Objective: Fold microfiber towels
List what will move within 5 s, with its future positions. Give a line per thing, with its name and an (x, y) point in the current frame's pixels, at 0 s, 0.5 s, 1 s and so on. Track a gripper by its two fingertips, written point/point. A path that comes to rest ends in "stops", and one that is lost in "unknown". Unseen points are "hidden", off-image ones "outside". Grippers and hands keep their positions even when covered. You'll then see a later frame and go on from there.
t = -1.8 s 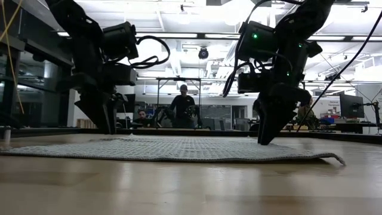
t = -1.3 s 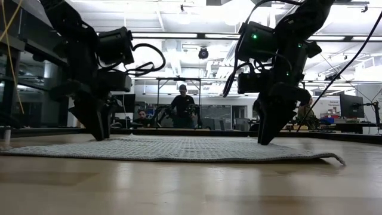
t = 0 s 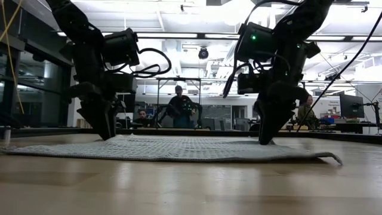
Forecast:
light gray waffle-weave microfiber towel: (177, 148) (177, 148) (177, 146) (177, 143) (177, 140) (183, 128) (187, 119) (188, 114) (189, 109) (191, 108) (193, 115)
robot's left gripper: (97, 152)/(92, 152) (94, 152)/(91, 153) (89, 152)/(89, 152) (94, 135)/(94, 135) (108, 118)/(108, 118) (116, 103)/(116, 103) (118, 83)/(118, 83) (109, 76)/(109, 76) (112, 70)/(112, 70) (121, 60)/(121, 60) (110, 68)/(110, 68)
robot's right gripper: (269, 149)/(268, 148) (269, 149)/(269, 149) (269, 148)/(269, 148) (261, 133)/(261, 133) (256, 120)/(256, 120) (256, 88)/(256, 88) (259, 85)/(259, 85) (265, 67)/(265, 67) (267, 70)/(267, 70) (259, 67)/(259, 67) (267, 69)/(267, 69)

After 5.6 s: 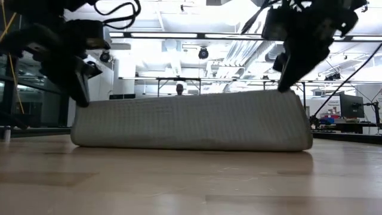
light gray waffle-weave microfiber towel: (196, 124) (194, 128) (212, 135) (217, 139) (223, 143) (222, 145) (219, 149) stops
robot's left gripper: (84, 106)/(84, 106) (75, 98)/(75, 98) (69, 122)/(69, 122) (63, 117)/(63, 117) (66, 116)/(58, 113) (69, 117)/(58, 113) (70, 117)/(59, 113) (90, 119)/(81, 117) stops
robot's right gripper: (282, 92)/(282, 92) (309, 120)/(309, 120) (341, 122)/(341, 123) (363, 124)/(363, 124) (365, 124)/(365, 124) (369, 118)/(363, 121) (371, 113)/(356, 121) (333, 112)/(326, 117) (364, 156)/(363, 157) (372, 151)/(372, 151) (336, 143)/(336, 143)

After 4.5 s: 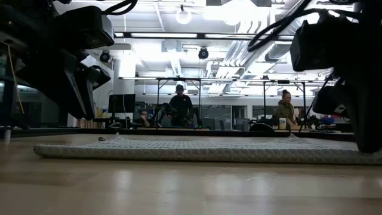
light gray waffle-weave microfiber towel: (218, 150) (218, 150) (218, 150) (218, 150) (226, 152) stops
robot's left gripper: (89, 119)/(81, 117) (89, 119)/(81, 117) (90, 118)/(82, 117) (88, 119)/(80, 117) (87, 119)/(79, 117) (87, 119)/(78, 117) (95, 119)/(86, 120) (110, 127)/(103, 128) (107, 140)/(99, 141) (114, 141)/(108, 143) (123, 117)/(119, 118)
robot's right gripper: (372, 151)/(372, 151) (336, 143)/(336, 143) (369, 155)/(369, 155) (372, 161)/(372, 161) outside (330, 133)/(330, 133) (325, 131)/(325, 131) (321, 128)/(321, 128) (323, 146)/(323, 146) (303, 141)/(303, 141) (302, 123)/(302, 123)

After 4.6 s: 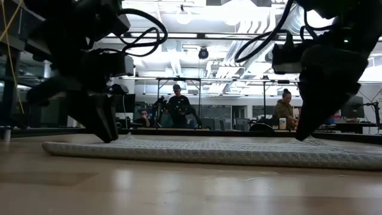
robot's left gripper: (115, 138)/(110, 141) (123, 118)/(120, 118) (120, 116)/(118, 113) (118, 117)/(115, 114) (117, 117)/(114, 114) (116, 118)/(113, 115) (117, 117)/(114, 114) (121, 138)/(117, 135) (127, 137)/(125, 134) (130, 136)/(128, 133) (127, 142)/(125, 138)
robot's right gripper: (299, 138)/(299, 138) (304, 124)/(304, 124) (300, 129)/(300, 129) (301, 133)/(303, 133) (298, 130)/(302, 133) (311, 146)/(316, 152) (303, 141)/(307, 150) (301, 140)/(305, 150) stops

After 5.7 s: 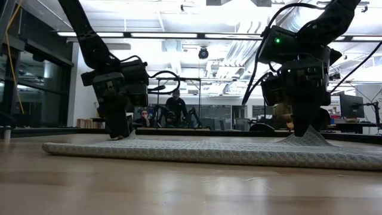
light gray waffle-weave microfiber towel: (229, 150) (229, 150) (228, 150) (228, 150) (228, 150) (226, 150) (225, 150) (222, 151) (217, 151) (217, 144) (206, 143)
robot's left gripper: (126, 142)/(125, 137) (129, 138)/(128, 133) (129, 142)/(127, 134) (133, 142)/(131, 136) (130, 141)/(130, 141) (124, 143)/(124, 142) (123, 143)/(123, 143) (121, 144)/(121, 143) (116, 146)/(116, 146) (114, 139)/(114, 139) (106, 141)/(106, 141)
robot's right gripper: (300, 139)/(303, 149) (300, 139)/(303, 149) (300, 139)/(304, 149) (302, 139)/(304, 149) (303, 142)/(305, 148) (302, 146)/(302, 147) (291, 141)/(293, 146) (291, 142)/(293, 146) (291, 145)/(291, 145) (284, 131)/(284, 131) (297, 127)/(297, 128)

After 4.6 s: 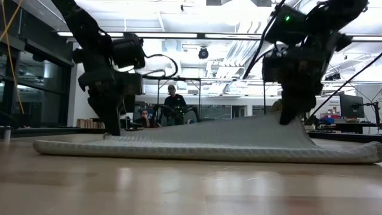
light gray waffle-weave microfiber towel: (217, 143) (203, 143) (202, 139) (201, 134) (201, 132) (203, 133) (205, 138) (207, 145) (206, 138) (206, 137) (202, 144)
robot's left gripper: (114, 137)/(114, 137) (104, 138)/(104, 138) (93, 125)/(93, 125) (80, 104)/(80, 104) (68, 102)/(68, 102) (52, 113)/(52, 113) (44, 120)/(44, 120) (50, 147)/(50, 147) (60, 117)/(60, 117) (54, 119)/(54, 119) (47, 126)/(47, 126)
robot's right gripper: (285, 126)/(285, 126) (301, 128)/(301, 128) (305, 120)/(305, 120) (321, 119)/(321, 119) (344, 117)/(344, 117) (356, 114)/(356, 114) (371, 114)/(370, 114) (379, 139)/(379, 139) (356, 134)/(355, 134) (366, 136)/(366, 136) (374, 155)/(374, 155)

